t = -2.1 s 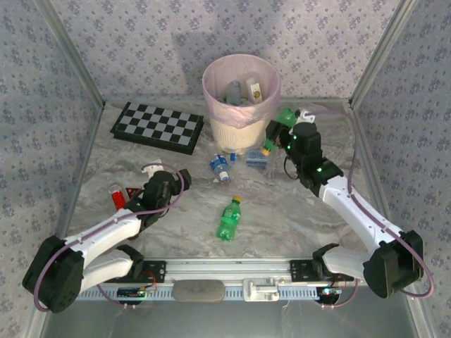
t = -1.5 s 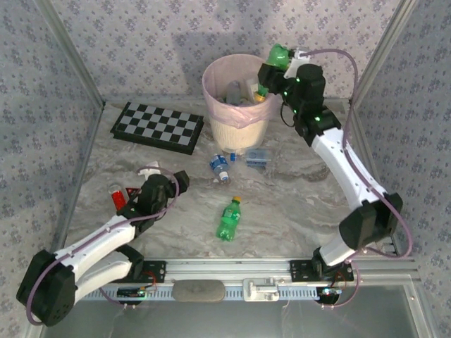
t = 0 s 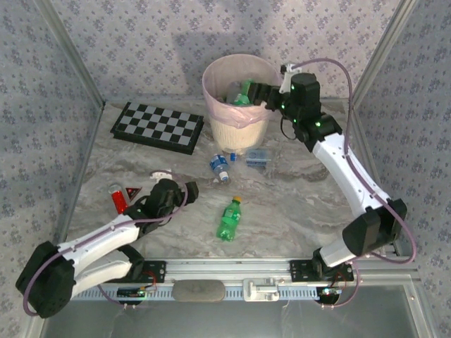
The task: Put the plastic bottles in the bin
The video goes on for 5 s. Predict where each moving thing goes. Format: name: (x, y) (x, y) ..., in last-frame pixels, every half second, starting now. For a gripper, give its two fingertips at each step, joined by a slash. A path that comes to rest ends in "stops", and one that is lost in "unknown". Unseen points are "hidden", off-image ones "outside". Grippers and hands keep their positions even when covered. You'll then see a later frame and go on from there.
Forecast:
green bottle with yellow cap: (230, 220) (230, 220) (230, 220) (229, 219) (228, 215) (226, 205) (217, 155) (209, 105) (220, 70) (227, 68) (226, 77)
robot's left gripper: (170, 190)/(193, 185) (201, 198)/(225, 202) (213, 208)/(237, 216) (217, 211)/(240, 221) (221, 215)/(236, 222) (222, 213)/(235, 219) (202, 171)/(216, 172) (191, 115)/(205, 116) (214, 70)/(228, 73) (223, 72)/(236, 74) (217, 73)/(239, 75)
robot's right gripper: (254, 86)/(278, 89) (266, 143)/(289, 147) (271, 158)/(292, 167) (272, 157)/(292, 167) (272, 157)/(293, 167) (272, 157)/(293, 167) (271, 157)/(291, 167) (269, 158)/(289, 168) (268, 160)/(288, 170) (271, 159)/(291, 170) (272, 161)/(292, 171)

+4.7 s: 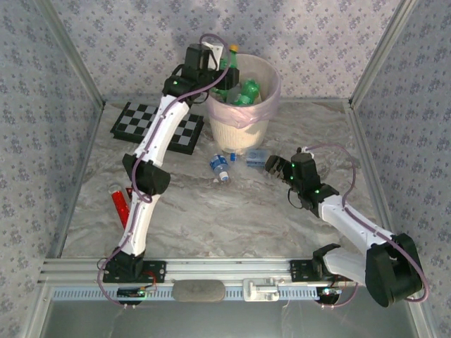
green bottle with yellow cap: (225, 73) (226, 80) (222, 82) (219, 84) (216, 87) stops
clear bottle with blue cap: (253, 158) (253, 158) (253, 158) (252, 160) (252, 161) hidden hidden hidden (244, 159) (241, 126) (239, 92)
robot's left gripper: (219, 73)/(235, 75) (217, 77)/(239, 80) (198, 103)/(223, 108) (167, 150)/(191, 145) (165, 175)/(185, 165) (168, 176)/(189, 166) stops
robot's right gripper: (272, 160)/(292, 171) (272, 162)/(292, 172) (257, 160)/(279, 161) (244, 158)/(264, 148) (239, 163)/(256, 149) (240, 172)/(257, 158) (239, 178)/(257, 166) (243, 174)/(254, 168) (239, 178)/(249, 172) (225, 169)/(234, 164) (231, 107)/(243, 102)

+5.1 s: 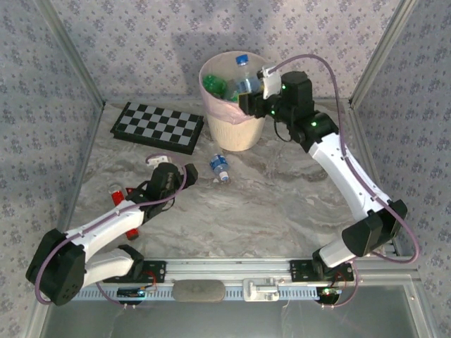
clear bottle with blue cap: (247, 82) (268, 65) (257, 66) (258, 75) (258, 82) stops
clear bottle with white cap: (218, 164) (218, 164) (218, 164) (218, 164) (218, 164) (218, 164) (218, 164) (217, 164) (214, 165) (208, 162) (190, 151)
robot's left gripper: (169, 177)/(191, 168) (166, 182)/(188, 173) (164, 185)/(186, 176) (165, 184)/(186, 176) (173, 179)/(195, 170) (195, 169)/(218, 165) (205, 161)/(228, 159) (205, 163)/(228, 162) (202, 165)/(221, 164) (201, 167)/(214, 166) (187, 166)/(201, 164)
robot's right gripper: (241, 96)/(253, 92) (260, 75)/(273, 75) (251, 76)/(264, 75) (244, 81)/(269, 79) (256, 94)/(282, 90) (266, 142)/(290, 141) (270, 153)/(293, 155) (271, 152)/(294, 154) (271, 152)/(294, 154) (269, 152)/(292, 154) (264, 154)/(287, 156)

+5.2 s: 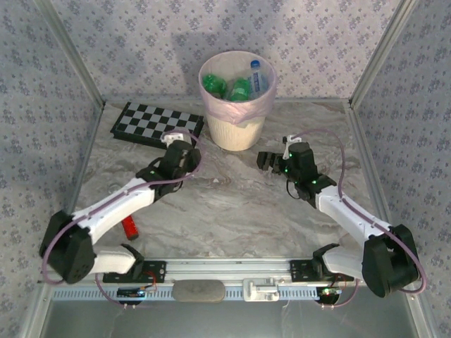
clear bottle with white cap: (183, 146) (188, 111) (205, 96) (224, 86) (228, 84) (224, 88) stops
robot's left gripper: (180, 155)/(194, 153) (179, 122)/(194, 121) (215, 88)/(229, 94) (230, 75)/(243, 81) (226, 80)/(243, 86) (224, 78)/(246, 85) (217, 67)/(242, 75) (166, 98)/(194, 101) (119, 159)/(146, 150) (114, 172)/(140, 164) (119, 172)/(143, 167)
robot's right gripper: (262, 154)/(285, 156) (260, 155)/(282, 156) (261, 153)/(284, 154) (265, 153)/(288, 154) (266, 154)/(289, 155) (266, 153)/(290, 155) (266, 155)/(290, 157) (268, 155)/(292, 158) (296, 152)/(321, 156) (307, 160)/(331, 166) (306, 156)/(330, 162)

